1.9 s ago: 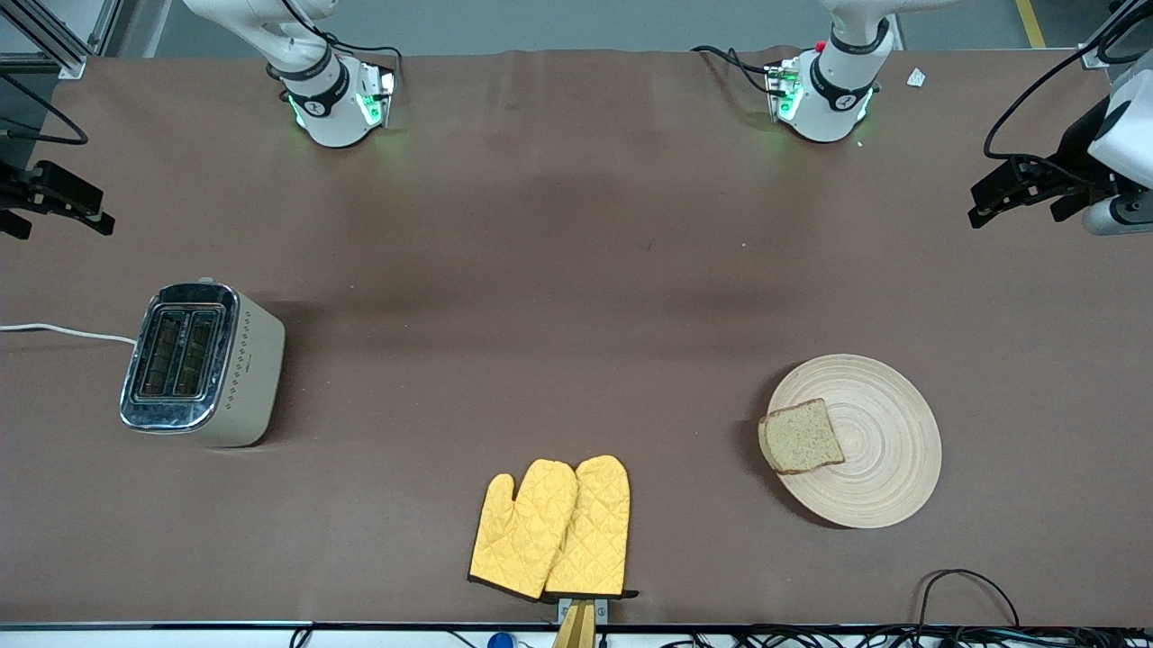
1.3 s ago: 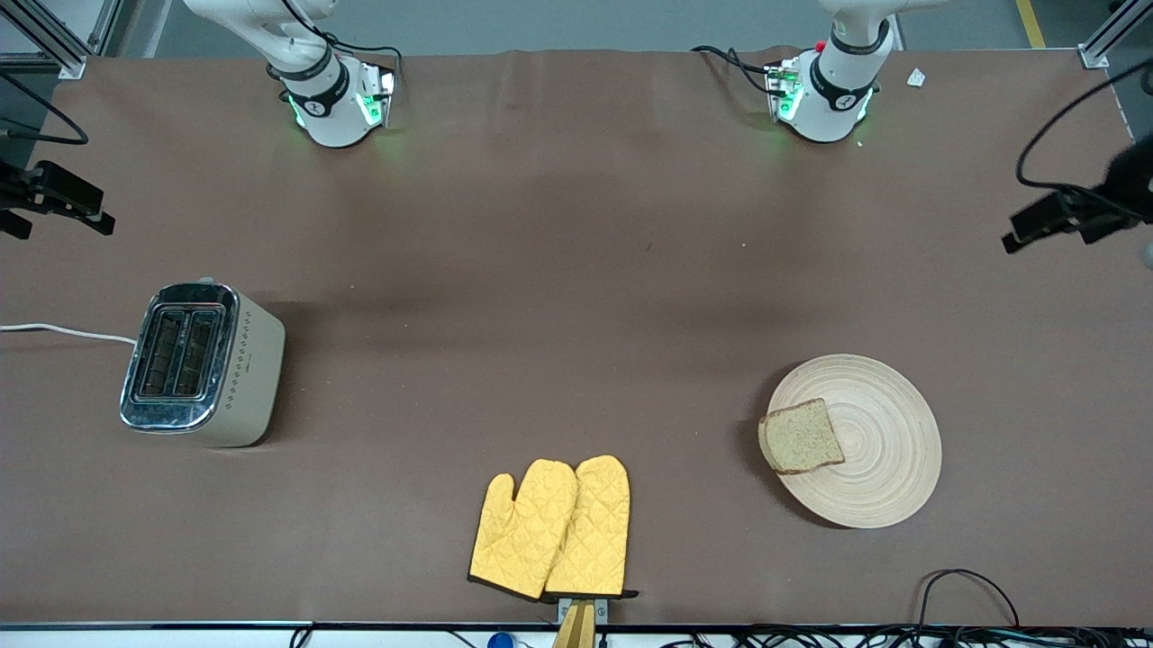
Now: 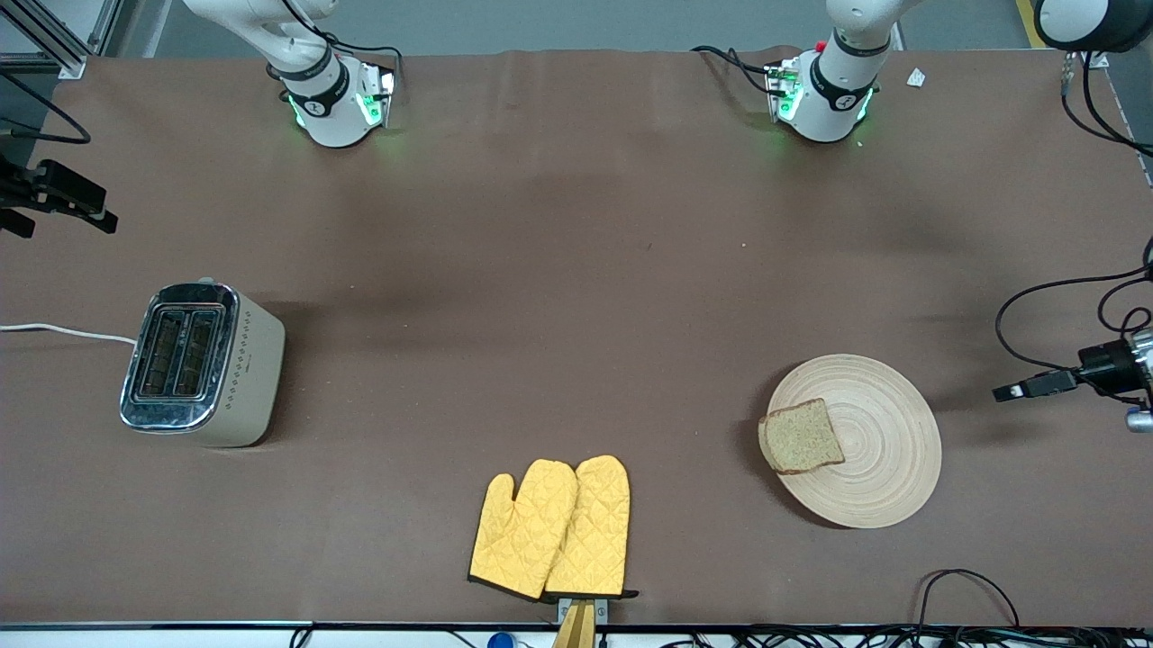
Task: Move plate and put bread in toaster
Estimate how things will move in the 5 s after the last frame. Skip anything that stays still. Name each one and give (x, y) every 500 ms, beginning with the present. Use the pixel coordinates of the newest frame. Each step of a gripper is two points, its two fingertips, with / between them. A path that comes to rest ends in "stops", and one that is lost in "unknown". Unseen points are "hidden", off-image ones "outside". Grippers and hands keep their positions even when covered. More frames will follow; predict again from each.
round wooden plate: (854, 441) (854, 441) (854, 441) (854, 441) (854, 441) (853, 442) (852, 443) (784, 429) (688, 408) (592, 388) (552, 377)
slice of bread: (802, 437) (802, 437) (802, 437) (802, 437) (801, 437) (799, 437) (797, 437) (729, 420) (635, 395) (540, 370) (501, 359)
robot's left gripper: (998, 397)/(1006, 394) (952, 403)/(956, 402) (942, 403)/(945, 403) (940, 410)/(941, 409) (926, 414)/(926, 414) (921, 415)/(921, 415) (911, 420)/(911, 420) (889, 426)/(889, 426) (769, 416)/(770, 417) (663, 396)/(664, 397) (606, 369)/(608, 370)
robot's right gripper: (36, 231)/(112, 226) (36, 230)/(112, 226) (36, 230)/(113, 226) (36, 230)/(113, 226) (36, 230)/(113, 226) (36, 230)/(113, 226) (36, 230)/(113, 226) (36, 230)/(113, 226) (58, 226)/(133, 219) (145, 275)/(214, 263) (267, 373)/(319, 370)

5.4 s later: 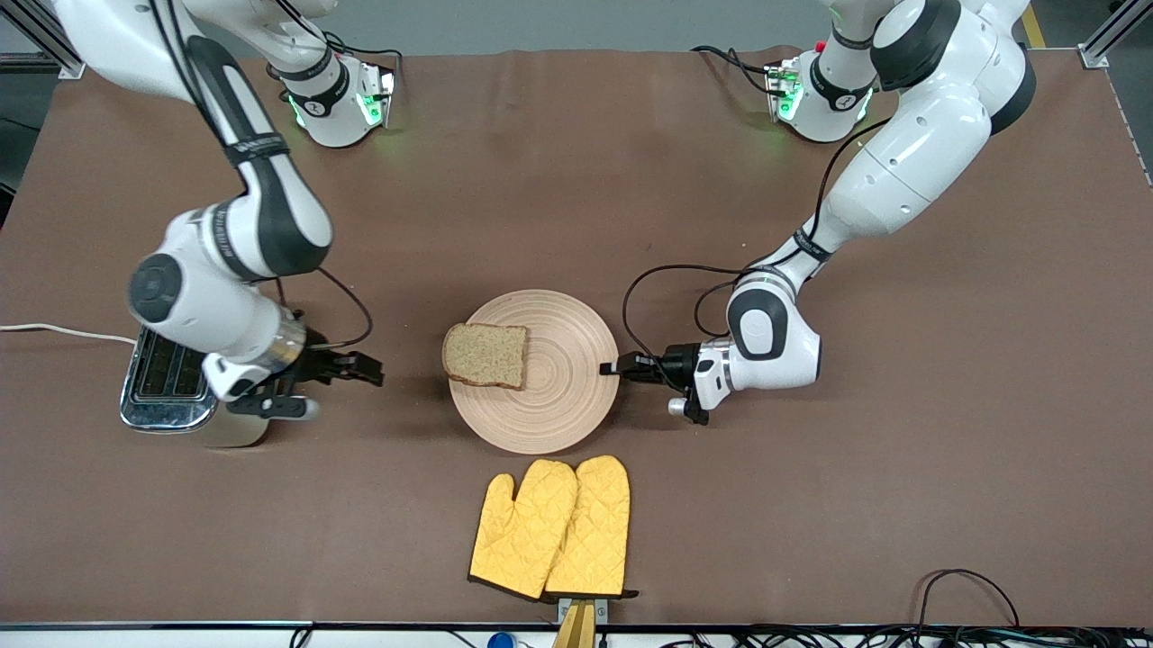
slice of bread: (486, 355) (488, 360) (488, 360) (489, 360) (491, 360) (494, 362) (463, 363) (381, 365) (302, 359) (225, 349) (172, 340)
robot's left gripper: (600, 369)/(602, 371) (600, 372)/(603, 373) (624, 396)/(640, 399) (721, 447)/(732, 438) (843, 437)/(860, 420) (979, 329)/(1030, 309) (1074, 266)/outside (1063, 228)/(1145, 216) (1068, 225)/(1151, 215) (1076, 224)/outside (1066, 227)/(1148, 219)
robot's right gripper: (330, 380)/(378, 381) (398, 362)/(441, 366) (418, 354)/(460, 358) (438, 351)/(466, 356) (451, 347)/(472, 351) (457, 347)/(467, 349) (460, 342)/(463, 343) (378, 346)/(382, 346) (280, 343)/(285, 343) (184, 312)/(189, 314) (133, 310)/(139, 311)

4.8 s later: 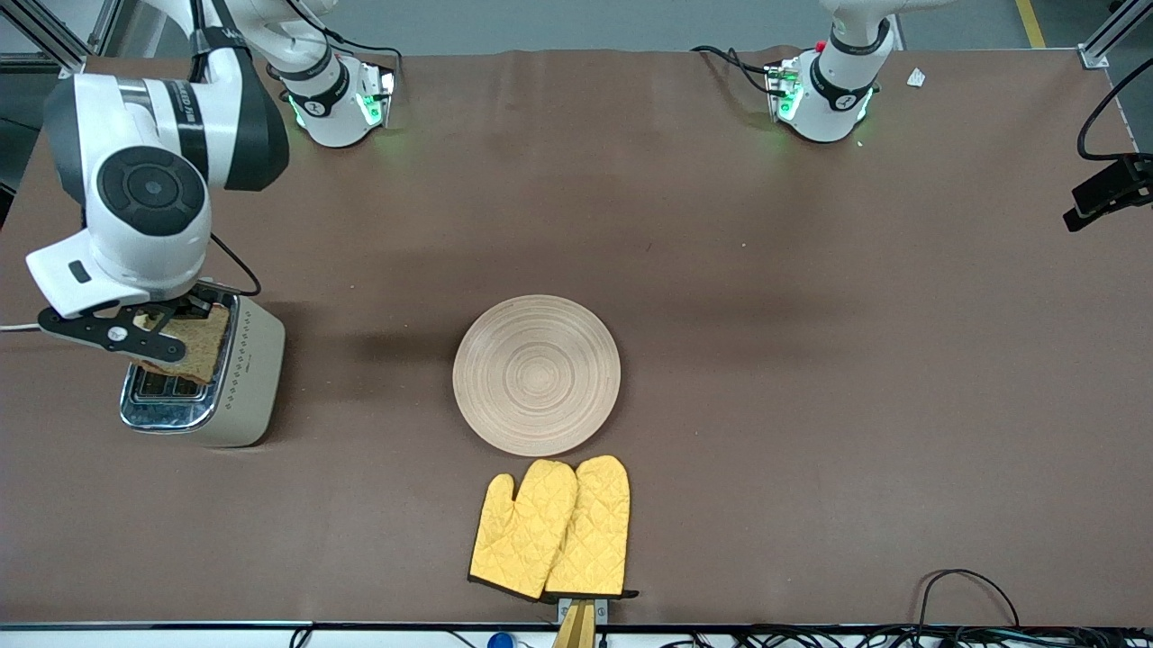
slice of bread: (186, 344) (159, 335) (155, 341) (157, 342) (173, 344) (180, 347) (181, 357) stops
robot's left gripper: (1072, 224)/outside (1063, 231)/(1144, 223) (1066, 231)/(1147, 222) (1065, 231)/(1146, 223) (1065, 231)/(1146, 223) (1066, 231)/(1147, 222) (1065, 231)/(1147, 223) (1066, 231)/(1147, 222) (1062, 232)/(1143, 223) (1027, 236)/(1107, 232) (1008, 237)/(1089, 236)
robot's right gripper: (144, 310)/(150, 312) (127, 301)/(132, 302) (121, 308)/(126, 309) (125, 308)/(131, 309) (141, 309)/(146, 310) (159, 310)/(164, 311) (160, 330)/(165, 331) (147, 339)/(171, 345) (110, 297)/(175, 318) outside/(69, 254) outside/(60, 236)

